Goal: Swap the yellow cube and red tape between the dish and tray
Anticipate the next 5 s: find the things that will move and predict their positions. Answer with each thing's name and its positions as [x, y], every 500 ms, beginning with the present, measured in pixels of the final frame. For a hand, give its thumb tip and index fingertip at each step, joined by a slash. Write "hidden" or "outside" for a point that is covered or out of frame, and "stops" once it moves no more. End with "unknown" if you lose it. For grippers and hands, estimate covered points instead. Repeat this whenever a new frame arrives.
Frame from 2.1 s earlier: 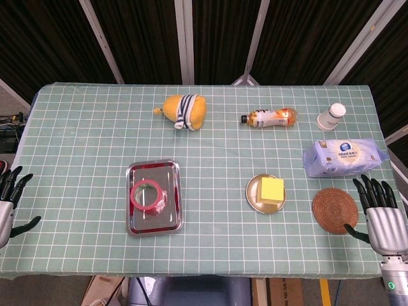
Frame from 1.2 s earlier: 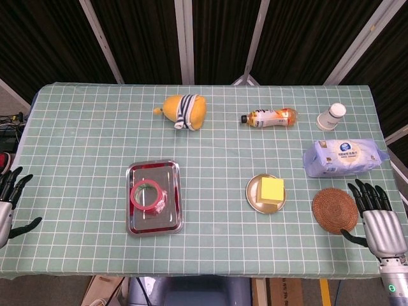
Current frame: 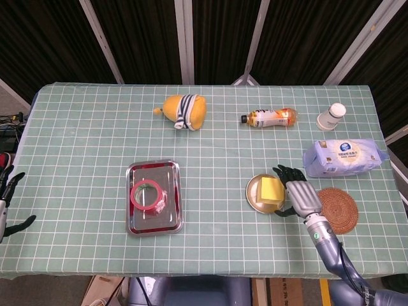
yellow cube: [270, 191] [269, 189] [267, 186] [235, 168] [222, 159] stops
left robot hand: [35, 216]/[24, 173] [36, 217]/[25, 174] [36, 217]/[24, 174] [32, 213]/[19, 170] [33, 214]/[22, 171] [37, 215]/[28, 173] [70, 210]/[76, 167] [114, 215]/[129, 177] [138, 218]/[155, 181] [145, 215]/[163, 181] [145, 212]/[159, 184]
right robot hand: [275, 212]/[273, 168] [272, 206]/[270, 169] [268, 199]/[268, 171] [237, 181]/[233, 153] [224, 178]/[217, 142] [246, 181]/[241, 137] [322, 228]/[333, 181] [326, 232]/[339, 186] [324, 234]/[337, 188] stops

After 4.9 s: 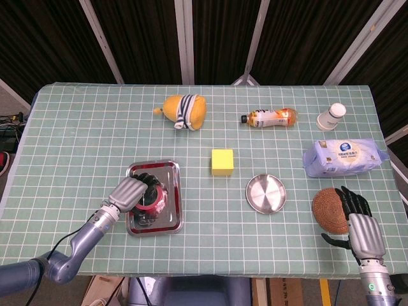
yellow cube: [222, 162] [222, 162] [222, 162] [222, 162] [222, 162] [222, 162] [222, 162] [223, 162] [222, 162] [217, 159] [159, 177]
red tape roll: [146, 195] [147, 195] [176, 197] [208, 203] [223, 210] stops
left robot hand: [145, 213]/[159, 184] [145, 210]/[159, 181] [171, 214]/[189, 183] [204, 219]/[223, 191] [216, 220]/[236, 190] [212, 203]/[230, 170] [217, 179]/[229, 146] [223, 179]/[233, 148] [224, 178]/[233, 151] [221, 171]/[228, 148] [163, 187]/[171, 165]
right robot hand: [322, 234]/[335, 189] [323, 234]/[337, 188] [324, 232]/[339, 187] [329, 230]/[345, 185] [330, 229]/[347, 184] [333, 227]/[350, 183] [335, 226]/[353, 183] [337, 225]/[355, 183] [336, 226]/[354, 183] [334, 227]/[351, 185] [331, 229]/[348, 185]

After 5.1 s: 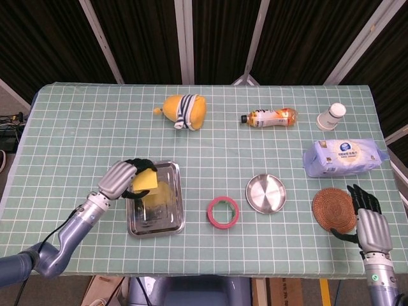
yellow cube: [145, 181] [142, 190] [144, 193] stops
red tape roll: [223, 212] [223, 212] [223, 212] [223, 212] [223, 212] [223, 212] [223, 212] [222, 214] [233, 202] [257, 189] [266, 189]
left robot hand: [149, 191]/[157, 170] [145, 198]/[152, 178] [145, 204]/[157, 173] [101, 214]/[105, 179] [72, 220]/[70, 184] [68, 220]/[64, 184] [68, 219]/[64, 183] [66, 216]/[60, 180] [66, 216]/[59, 180] [67, 216]/[61, 181] [69, 217]/[64, 182]
right robot hand: [331, 229]/[347, 185] [331, 229]/[349, 185] [332, 229]/[349, 185] [318, 227]/[327, 183] [282, 230]/[278, 186] [237, 237]/[222, 195] [229, 229]/[215, 188] [225, 231]/[212, 194] [235, 220]/[224, 183] [257, 207]/[249, 170] [266, 206]/[258, 169]

